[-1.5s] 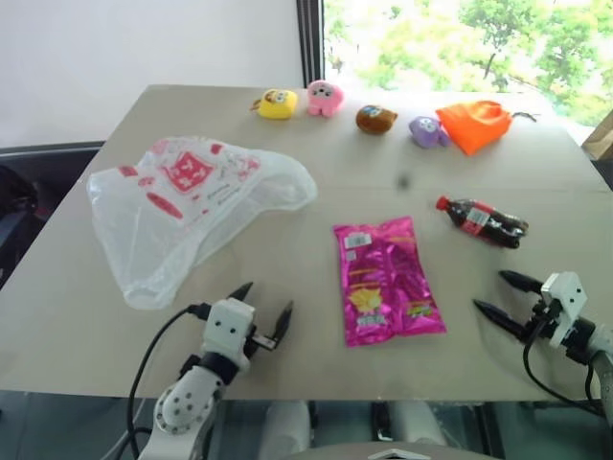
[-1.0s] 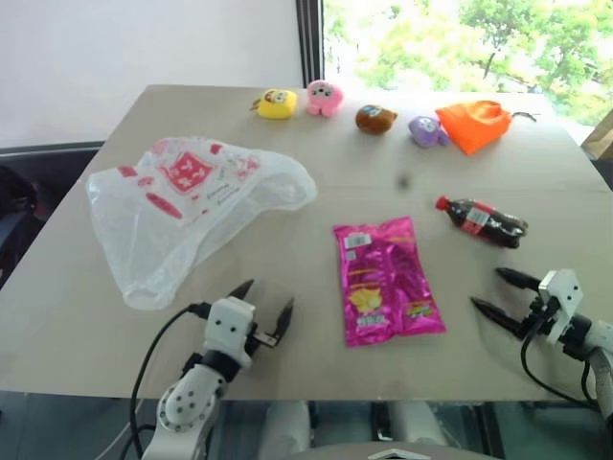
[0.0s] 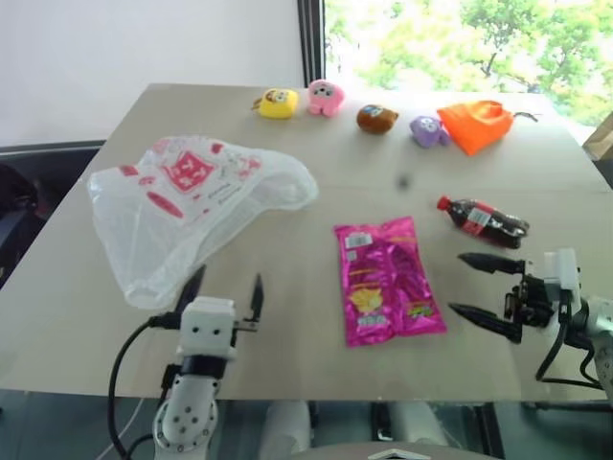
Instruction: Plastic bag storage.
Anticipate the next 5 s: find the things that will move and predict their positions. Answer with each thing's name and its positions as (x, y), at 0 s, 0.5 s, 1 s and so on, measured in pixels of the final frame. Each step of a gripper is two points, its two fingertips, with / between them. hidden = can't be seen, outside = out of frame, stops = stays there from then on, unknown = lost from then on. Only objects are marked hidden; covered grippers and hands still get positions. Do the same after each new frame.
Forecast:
white plastic bag with red print: (187, 206) (187, 206) (187, 206) (187, 206) (187, 205) (194, 195) (194, 195) (194, 193) stops
magenta snack packet: (386, 282) (386, 282) (386, 282) (386, 282) (386, 282) (386, 282) (383, 283) (384, 278) (383, 280) (376, 282) (371, 280)
left gripper: (205, 264)/(259, 273) (176, 261)/(236, 266) (147, 259)/(214, 260) (125, 277)/(186, 274) (144, 271)/(149, 271) (197, 240)/(202, 240) (198, 236)/(203, 236) (204, 229)/(209, 229) (208, 227)/(213, 227) (213, 227)/(218, 227) (217, 224)/(222, 224)
right gripper: (447, 305)/(457, 256) (447, 317)/(454, 265) (447, 329)/(450, 275) (448, 327)/(450, 273) (445, 325)/(450, 273) (406, 261)/(423, 243) (387, 279)/(399, 258) (392, 267)/(397, 259) (393, 268)/(407, 251) (383, 291)/(404, 266) (382, 291)/(398, 271)

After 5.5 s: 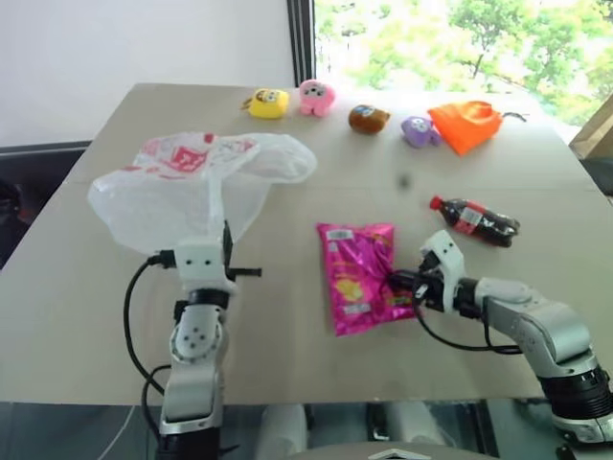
white plastic bag with red print: (193, 189) (215, 192) (241, 198) (256, 202) (259, 205) (256, 205) (254, 206) (252, 208) (251, 208) (257, 207) (256, 206)
magenta snack packet: (366, 276) (333, 234) (303, 190) (285, 170) (286, 191) (284, 200) (281, 202) (277, 203) (278, 202) (284, 202) (284, 199)
small cola bottle: (478, 220) (480, 219) (482, 218) (483, 217) (481, 217) (477, 215) (475, 212) (470, 208) (456, 227) (454, 250) (439, 247)
left gripper: (221, 219)/(226, 219) (262, 237)/(267, 238) (304, 267)/(309, 270) (326, 278)/(330, 281) (311, 253)/(315, 256) (279, 231)/(284, 233) (271, 240)/(276, 242) (265, 245)/(271, 247) (276, 246)/(281, 247) (282, 246)/(287, 248) (292, 246)/(296, 248)
right gripper: (386, 280)/(390, 274) (358, 234)/(361, 229) (329, 193)/(331, 187) (328, 174)/(335, 161) (405, 187)/(431, 168) (473, 231)/(496, 198) (475, 229)/(491, 199) (473, 222)/(485, 196) (416, 228)/(420, 198) (438, 243)/(444, 206) (426, 253)/(440, 233)

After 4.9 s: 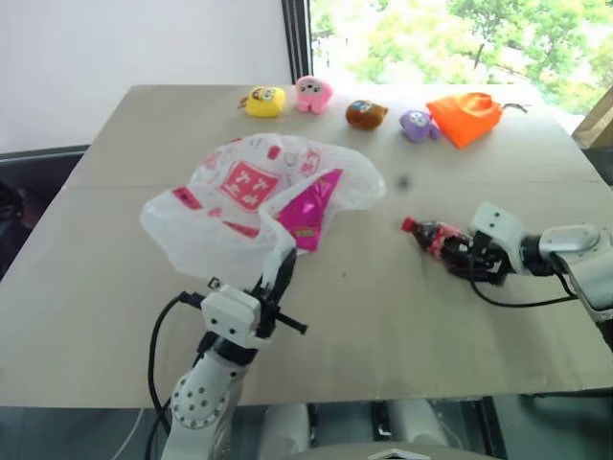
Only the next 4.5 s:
white plastic bag with red print: (256, 206) (255, 205) (248, 204) (246, 204) (244, 203) (255, 194) (266, 185) (325, 115) (335, 89) (352, 186)
magenta snack packet: (284, 199) (284, 200) (278, 197) (275, 192) (273, 188) (278, 186) (284, 185) (341, 149) (345, 138) (354, 183)
small cola bottle: (455, 249) (376, 238) (290, 227) (267, 227) (249, 226) (249, 230) (249, 233) (308, 185) (321, 171) (334, 199)
left gripper: (291, 246)/(296, 248) (294, 247)/(298, 249) (296, 246)/(301, 248) (295, 247)/(300, 249) (294, 250)/(299, 252) (277, 228)/(282, 230) (261, 206)/(265, 208) (189, 57)/(195, 60) (165, 5)/(171, 5) (210, 192)/(245, 205)
right gripper: (441, 255)/(456, 235) (367, 245)/(378, 225) (297, 231)/(306, 211) (323, 207)/(335, 191) (347, 185)/(352, 180) (363, 157)/(368, 153) (380, 129)/(384, 126) (483, 31)/(491, 29) (515, 2)/(522, 1) (477, 233)/(490, 215)

